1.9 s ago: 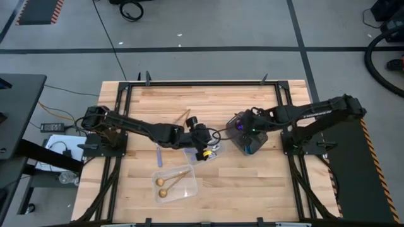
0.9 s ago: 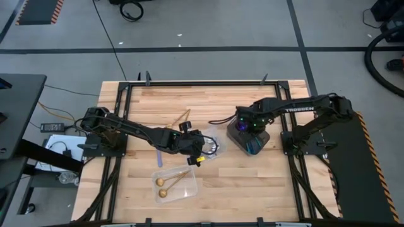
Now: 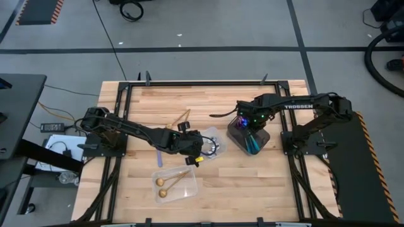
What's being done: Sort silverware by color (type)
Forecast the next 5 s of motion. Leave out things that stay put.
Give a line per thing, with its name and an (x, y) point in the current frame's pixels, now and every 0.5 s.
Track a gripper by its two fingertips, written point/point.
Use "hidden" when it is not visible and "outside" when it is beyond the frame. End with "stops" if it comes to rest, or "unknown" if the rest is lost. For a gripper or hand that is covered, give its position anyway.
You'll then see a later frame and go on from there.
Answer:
robot's left gripper: (197, 138)/(199, 144) (196, 136)/(197, 142) (192, 134)/(194, 140) (192, 134)/(194, 140) (185, 128)/(187, 133) (185, 119)/(188, 124) (184, 114)/(188, 118) (183, 120)/(187, 124) (180, 125)/(185, 129) (180, 126)/(180, 127) (181, 125)/(181, 125)
robot's right gripper: (252, 132)/(254, 131) (246, 126)/(248, 125) (240, 121)/(242, 118) (239, 126)/(241, 123) (238, 125)/(240, 122) (235, 128)/(237, 124) (234, 144)/(236, 140) (232, 158)/(233, 153) (231, 163)/(231, 158) (232, 166)/(232, 161) (232, 166)/(232, 161)

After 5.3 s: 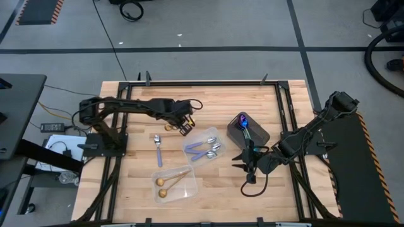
gold spoon: (181, 119) hidden hidden hidden (172, 183) (172, 183) (172, 184) stops
robot's left gripper: (182, 123)/(183, 123) (186, 135)/(186, 135) (183, 166)/(183, 166) (173, 180)/(173, 180) (171, 188)/(171, 188) (170, 188)/(170, 188) (169, 188)/(169, 188) (169, 188)/(169, 188) (168, 185)/(171, 188) (169, 173)/(172, 176) (166, 159)/(170, 162)

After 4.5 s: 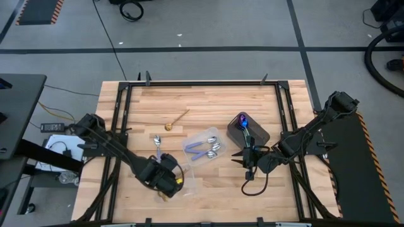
robot's left gripper: (169, 173)/(172, 176) (166, 159)/(170, 162) (163, 152)/(166, 155) (156, 146)/(159, 149) (155, 147)/(162, 150) (155, 149)/(161, 151) (154, 151)/(158, 153) (155, 153)/(157, 154) (158, 153)/(158, 153) (157, 149)/(161, 152) (159, 146)/(162, 148)

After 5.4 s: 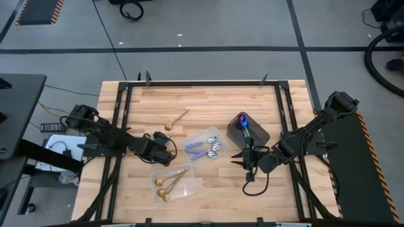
silver spoon with purple handle: hidden hidden (171, 145) (182, 144) (190, 143) (201, 143) (201, 146) stops
robot's left gripper: (163, 147)/(164, 147) (167, 146)/(167, 146) (174, 144)/(174, 144) (184, 142)/(184, 142) (193, 142)/(193, 142) (204, 138)/(204, 138) (205, 144)/(205, 144) (204, 144)/(205, 147) (202, 135)/(203, 140) (193, 121)/(195, 126) (175, 122)/(177, 126)

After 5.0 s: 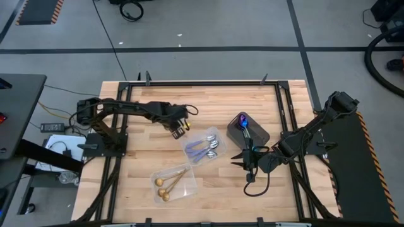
gold spoon: (175, 121) (175, 121) (175, 121) hidden hidden hidden hidden hidden (169, 183) stops
robot's left gripper: (175, 122)/(177, 126) (170, 121)/(173, 124) (169, 125)/(171, 127) (172, 128)/(173, 129) (175, 127)/(175, 127) (182, 150)/(182, 150) (169, 187)/(169, 188) (168, 189)/(169, 190) (167, 187)/(167, 187) (169, 177)/(170, 180) (172, 148)/(173, 151)
robot's right gripper: (231, 162)/(231, 159) (231, 163)/(231, 159) (231, 163)/(231, 159) (231, 163)/(231, 159) (231, 163)/(231, 159) (231, 163)/(231, 159) (231, 163)/(231, 159) (230, 163)/(230, 159) (231, 163)/(230, 159) (231, 164)/(231, 160) (234, 152)/(234, 152)

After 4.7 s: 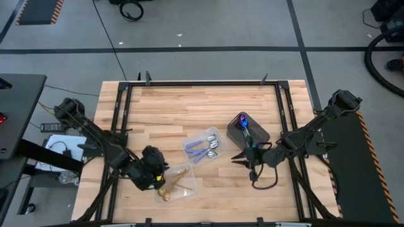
robot's left gripper: (168, 166)/(170, 169) (177, 138)/(177, 140) (186, 125)/(186, 125) (184, 132)/(184, 132) (170, 131)/(170, 131) (161, 133)/(161, 134) (156, 133)/(156, 134) stops
robot's right gripper: (231, 162)/(231, 159) (238, 144)/(238, 144) (246, 126)/(246, 126) (250, 119)/(250, 119) (257, 113)/(257, 113) stops

